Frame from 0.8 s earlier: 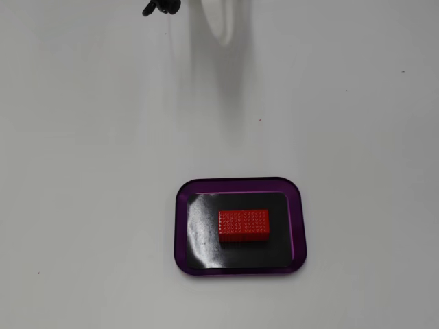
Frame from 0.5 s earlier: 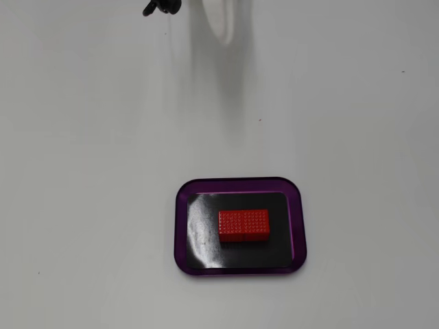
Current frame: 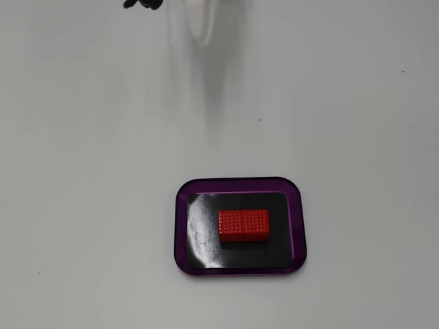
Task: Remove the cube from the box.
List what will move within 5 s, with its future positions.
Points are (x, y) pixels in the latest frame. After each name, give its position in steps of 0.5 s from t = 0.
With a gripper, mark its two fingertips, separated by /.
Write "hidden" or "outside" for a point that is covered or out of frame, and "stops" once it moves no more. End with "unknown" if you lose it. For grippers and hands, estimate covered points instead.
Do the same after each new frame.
red studded block: (244, 225) (244, 225) (244, 225) (244, 225) (244, 225) (244, 225) (244, 219) (245, 134) (238, 92) (236, 93) (234, 108)
white robot gripper: (199, 41)/(204, 46) (174, 82)/(187, 76) (189, 198)/(203, 163) (228, 232)/(232, 192) (241, 241)/(241, 202) (243, 251)/(242, 210) (244, 242)/(243, 211) (247, 155)/(244, 130) (239, 108)/(237, 88) (238, 108)/(235, 89) (236, 108)/(234, 90)

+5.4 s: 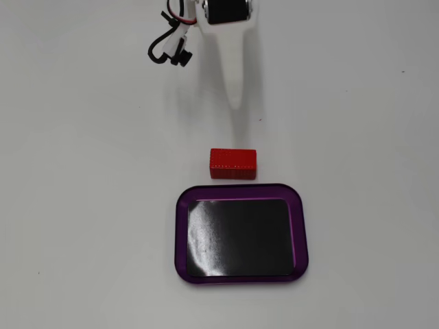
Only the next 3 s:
white robot gripper: (235, 108)/(233, 89) outside outside outside (211, 60)/(214, 62) stops

